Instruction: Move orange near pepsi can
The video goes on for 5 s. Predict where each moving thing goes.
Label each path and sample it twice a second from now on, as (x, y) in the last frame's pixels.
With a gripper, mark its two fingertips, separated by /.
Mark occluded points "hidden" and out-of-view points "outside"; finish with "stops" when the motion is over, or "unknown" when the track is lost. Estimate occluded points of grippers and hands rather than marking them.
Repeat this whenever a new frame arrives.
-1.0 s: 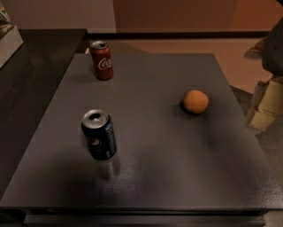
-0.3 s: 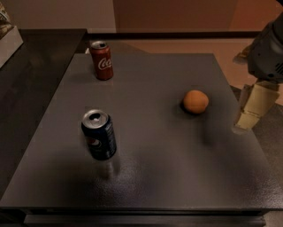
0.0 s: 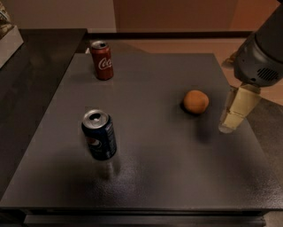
orange: (196, 102) (196, 102) (196, 102) (196, 102) (196, 101) (192, 101) (183, 103) (173, 105) (159, 117) (151, 125) (141, 132)
robot gripper: (226, 129)/(226, 65) (212, 126)/(214, 68) (203, 123)/(206, 71) (199, 122)/(200, 77) (196, 116)/(196, 86) (192, 113)/(191, 92) (182, 115)/(182, 93) (173, 118)/(172, 95) (159, 131)/(158, 107) (152, 139)/(150, 114) (141, 145)/(140, 120)

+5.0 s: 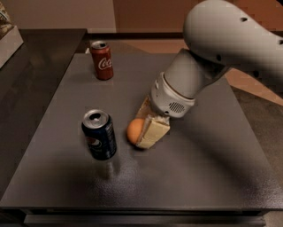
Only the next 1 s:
orange: (141, 132) (137, 134) (135, 134)
robot gripper: (141, 145)/(140, 120) (137, 148)/(135, 122) (134, 149)/(134, 123)

